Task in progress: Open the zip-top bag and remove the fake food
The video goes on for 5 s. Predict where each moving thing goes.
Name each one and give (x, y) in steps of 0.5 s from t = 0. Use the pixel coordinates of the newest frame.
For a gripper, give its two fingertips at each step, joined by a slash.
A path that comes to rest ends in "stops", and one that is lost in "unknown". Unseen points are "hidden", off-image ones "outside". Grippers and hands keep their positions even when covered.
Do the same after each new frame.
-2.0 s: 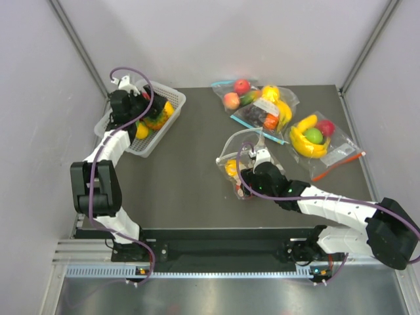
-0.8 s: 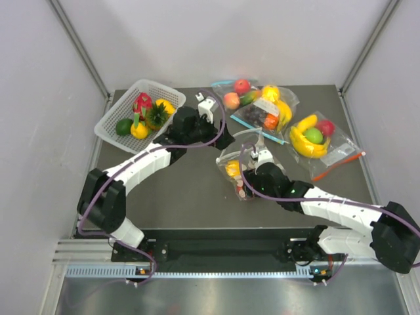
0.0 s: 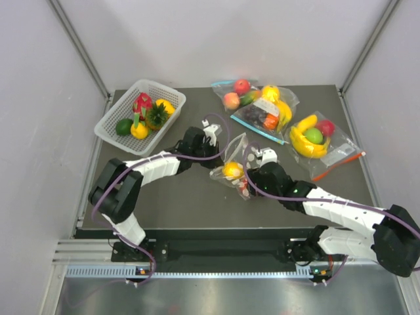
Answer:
polka-dot zip-top bag: (241, 166) (236, 164) (238, 169) (236, 171) (235, 172) (235, 178) (240, 180) (244, 183) (249, 184) stops
yellow fake lemon: (233, 171) (233, 179) (234, 184) (234, 186) (234, 186) (236, 190) (240, 193) (243, 196) (245, 198) (249, 199) (252, 199)
red fake fruit: (248, 186) (251, 175) (255, 184) (255, 186) (255, 187) (258, 192) (260, 195) (263, 194) hidden hidden hidden
robot's left gripper: (223, 164)/(223, 164) (218, 173)/(218, 173) (218, 176)/(218, 176) (219, 180)/(219, 180) (215, 180)/(215, 180) (204, 181)/(211, 182) (216, 176)/(226, 184) (225, 186)/(233, 196) (236, 191)/(242, 203) (243, 197)/(250, 209) (246, 194)/(256, 206)
robot's right gripper: (248, 186)/(263, 181) (252, 170)/(268, 166) (230, 164)/(245, 158) (223, 171)/(236, 166) (229, 171)/(229, 171) (233, 176)/(233, 176) (238, 179)/(238, 179) (240, 182)/(240, 182) (244, 187)/(244, 187) (251, 189)/(251, 189) (251, 192)/(252, 192)

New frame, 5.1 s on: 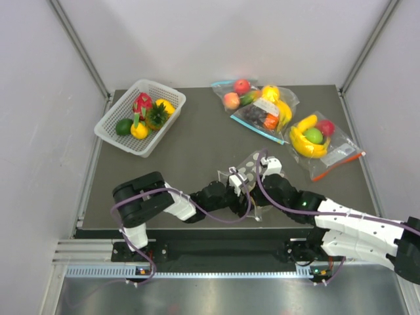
yellow fake lemon: (253, 199) hidden (247, 194) (231, 181) (196, 158) (139, 124) (143, 138) stops
robot's left gripper: (247, 193)/(257, 205) (251, 195)/(259, 205) (240, 196)/(248, 207) (223, 185)/(234, 195) (189, 161)/(203, 165) (133, 135)/(146, 130) (132, 137)/(149, 130) (138, 143)/(157, 136) (189, 154)/(210, 159) (212, 166)/(232, 174) (221, 177)/(239, 186)
robot's right gripper: (250, 193)/(250, 192) (251, 194)/(251, 194) (262, 186)/(262, 186) (264, 185)/(265, 185) (264, 184)/(264, 184) (261, 183)/(261, 183) (257, 183)/(257, 183) (256, 185)/(256, 185) (251, 185)/(251, 185) (250, 181)/(250, 181) (251, 179)/(251, 179)

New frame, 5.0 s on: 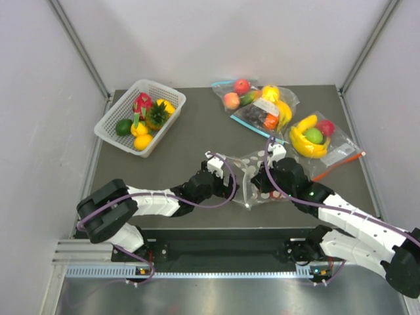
red fake fruit: (270, 190) (270, 184) (266, 184) (265, 183) (267, 179) (264, 181) (260, 187) (249, 192) (251, 193) stops
robot's left gripper: (221, 176)/(239, 185) (221, 181)/(239, 190) (223, 183)/(241, 192) (225, 182)/(243, 191) (225, 181)/(243, 191) (230, 174)/(247, 186) (224, 188)/(241, 201) (226, 195)/(241, 212) (235, 191)/(248, 210) (241, 195)/(250, 210) (236, 193)/(247, 211)
robot's right gripper: (251, 179)/(251, 179) (252, 176)/(252, 176) (256, 173)/(272, 170) (269, 173)/(286, 173) (272, 182)/(275, 182) (273, 180)/(273, 180) (274, 179)/(274, 179) (276, 179)/(276, 179) (275, 178)/(275, 178) stops

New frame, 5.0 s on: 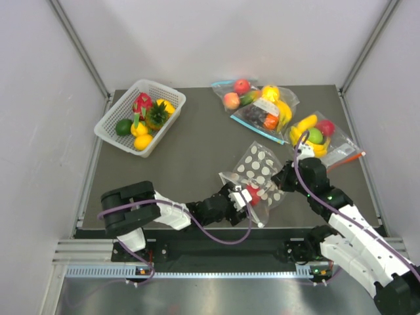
polka-dot zip-top bag: (257, 182) (257, 185) (259, 192) (259, 192) (259, 190) (259, 184) (261, 181) (260, 180) (260, 179) (259, 177) (259, 173)
red fake fruit: (252, 195) (258, 199) (258, 202) (260, 204) (248, 207) (228, 187) (185, 140) (132, 117) (134, 135) (130, 138) (129, 136)
robot's left gripper: (236, 193)/(247, 211) (242, 189)/(254, 208) (252, 189)/(263, 209) (256, 192)/(265, 211) (249, 194)/(258, 212) (238, 193)/(249, 211) (182, 139)/(201, 145) (122, 122)/(140, 114) (115, 125)/(135, 116) (112, 122)/(133, 112) (114, 126)/(138, 120)
robot's right gripper: (272, 177)/(272, 177) (271, 182)/(271, 182) (272, 190)/(272, 190) (271, 189)/(271, 189) (272, 187)/(272, 187) (275, 181)/(276, 181) (278, 177)/(278, 177) (277, 175)/(277, 175) (277, 175)/(277, 175) (276, 174)/(277, 174) (277, 168)/(277, 168)

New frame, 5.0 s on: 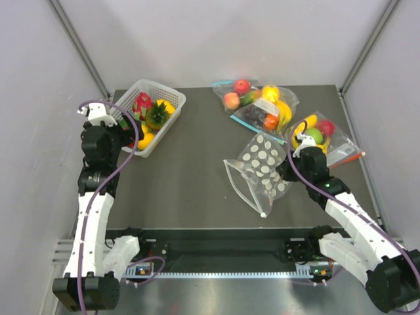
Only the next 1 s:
robot's left gripper: (115, 127)/(139, 121) (121, 137)/(145, 133) (119, 138)/(144, 134)
robot's right gripper: (277, 168)/(277, 168) (269, 159)/(288, 158) (283, 140)/(308, 140)

